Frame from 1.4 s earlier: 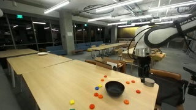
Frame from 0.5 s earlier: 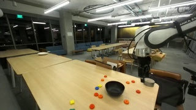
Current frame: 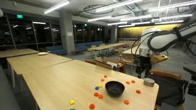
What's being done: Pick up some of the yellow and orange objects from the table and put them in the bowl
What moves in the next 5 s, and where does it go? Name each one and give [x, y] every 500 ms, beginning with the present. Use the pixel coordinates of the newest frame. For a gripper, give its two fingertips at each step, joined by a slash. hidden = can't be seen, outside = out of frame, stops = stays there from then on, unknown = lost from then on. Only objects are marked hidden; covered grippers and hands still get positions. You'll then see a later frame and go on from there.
red-orange ring: [138, 91] [138, 91] [138, 91] [138, 91] [138, 91] [138, 91] [138, 91] [138, 91] [138, 91] [137, 91] [131, 80]
gripper: [146, 75]/[139, 78] [143, 79]/[134, 80] [141, 87]/[132, 86] [142, 92]/[133, 91] [143, 92]/[134, 91] [144, 92]/[135, 92] [143, 90]/[134, 91] [142, 91]/[133, 91] [141, 92]/[135, 92] [140, 92]/[135, 92] [133, 81]/[129, 81]

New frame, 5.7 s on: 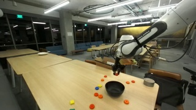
red-orange ring: [117, 74] [113, 82] [112, 90] [115, 92] stops
gripper: [118, 74]/[114, 75] [114, 81]/[110, 81] [115, 84]/[111, 84] [119, 83]/[111, 85] [127, 91]/[119, 96] [134, 97]/[125, 103] [132, 95]/[124, 100] [133, 97]/[124, 101] [133, 99]/[125, 102] [131, 98]/[124, 102] [130, 98]/[122, 102]

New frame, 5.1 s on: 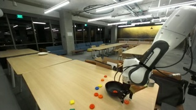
orange ring: [126, 102] [126, 102] [126, 102] [127, 102] [128, 97] [126, 86] [122, 77] [115, 79] [114, 85] [116, 89] [116, 89]
gripper: [130, 98]/[122, 102] [130, 100]/[123, 105] [128, 102]/[124, 105] [128, 102]/[125, 104] [130, 98]/[127, 101] [128, 84]/[124, 87] [124, 76]/[121, 78] [116, 79]/[112, 80] [113, 83]/[108, 85] [112, 83]/[105, 86] [104, 83]/[97, 88]

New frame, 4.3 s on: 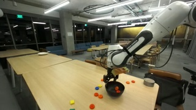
red-orange ring: [118, 92] [118, 92] [118, 92] [118, 91] [118, 91] [118, 90] [119, 90] [119, 91] [118, 91] [113, 92] [113, 91]
orange ring: [117, 88] [116, 89] [116, 89] [115, 89] [115, 89] [115, 88] [116, 88] [118, 89] [117, 89] [113, 89] [113, 89]
gripper: [114, 83]/[107, 86] [107, 82]/[100, 86] [103, 86]/[97, 91] [103, 90]/[97, 95] [103, 91]/[97, 96] [103, 93]/[97, 99] [103, 94]/[97, 100] [104, 93]/[97, 98] [103, 93]/[98, 98] [102, 95]/[100, 97] [102, 94]/[99, 96]

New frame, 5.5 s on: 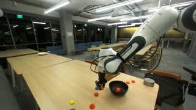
orange ring: [102, 88] [110, 87] [118, 86] [121, 91] stops
gripper: [103, 88]/[100, 90] [112, 84]/[109, 86] [119, 86]/[115, 87] [122, 84]/[114, 87] [112, 84]/[105, 88] [102, 91]/[96, 99] [99, 94]/[95, 102] [97, 96]/[93, 104] [96, 98]/[93, 107] [94, 100]/[91, 109] [94, 101]/outside

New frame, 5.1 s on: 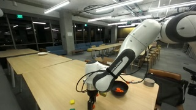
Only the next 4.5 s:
red-orange ring: [92, 106] [92, 106] [98, 101] [106, 94] [114, 87] [118, 87] [117, 90] stops
gripper: [94, 102]/outside [92, 104]/[91, 109] [93, 102]/[91, 106] [101, 89]/[99, 93] [114, 85]/[112, 88] [119, 83]/[117, 85] [122, 82]/[116, 86] [114, 83]/[108, 87] [106, 85]/[100, 90] [103, 87]/[97, 92]

